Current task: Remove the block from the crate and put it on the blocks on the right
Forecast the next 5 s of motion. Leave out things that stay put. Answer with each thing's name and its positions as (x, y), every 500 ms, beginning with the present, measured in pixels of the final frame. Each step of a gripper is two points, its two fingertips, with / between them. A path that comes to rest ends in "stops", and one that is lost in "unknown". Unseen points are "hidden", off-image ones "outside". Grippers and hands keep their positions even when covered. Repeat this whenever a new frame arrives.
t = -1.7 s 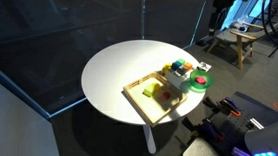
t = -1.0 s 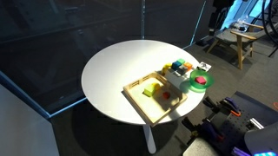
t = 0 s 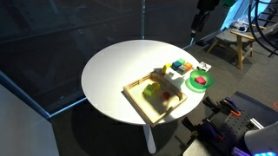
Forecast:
gripper: (200, 32)/(193, 38) (189, 40)/(184, 46) (180, 46)/(175, 52) (174, 49)/(170, 56) (174, 50)/(169, 57) (173, 51)/(168, 58) (169, 56)/(164, 64) (163, 63)/(159, 71) (160, 72)/(155, 80) (160, 79)/(154, 87) (159, 82)/(153, 91)

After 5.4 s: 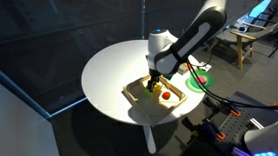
lime green block: (149, 91) (149, 91) (149, 91) (149, 91) (150, 91) (150, 91) (151, 90) (152, 88) (155, 83) (160, 76) (167, 71)
gripper: (158, 82)/(152, 91) (156, 83)/(150, 91) (154, 83)/(148, 92) (152, 83)/(147, 92) (153, 84)/(148, 93) (151, 86)/(148, 91) (152, 85)/(149, 90) (153, 83)/(150, 88) (156, 77)/(153, 81) (163, 70)/(159, 74) (170, 68)/(166, 71)

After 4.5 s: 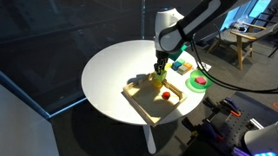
lime green block: (161, 76) (168, 71) (175, 66) (181, 62) (183, 59) (185, 58) (185, 58) (185, 58) (185, 57) (185, 57) (184, 59)
yellow toy lemon: (157, 84) (156, 86) stops
gripper: (163, 70)/(160, 74) (170, 67)/(166, 71) (177, 62)/(173, 65) (184, 58)/(179, 61) (187, 56)/(182, 58) (189, 54)/(183, 56) (189, 54)/(183, 56) (189, 54)/(183, 56) (190, 52)/(184, 54) (188, 54)/(183, 56) (187, 56)/(182, 58)

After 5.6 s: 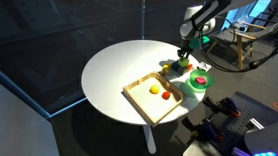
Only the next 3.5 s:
gripper: (187, 59)/(182, 61) (189, 57)/(180, 60) (190, 54)/(181, 58) (188, 51)/(179, 54) (190, 48)/(180, 51) (196, 47)/(186, 50) (204, 48)/(193, 52) (210, 49)/(200, 53)

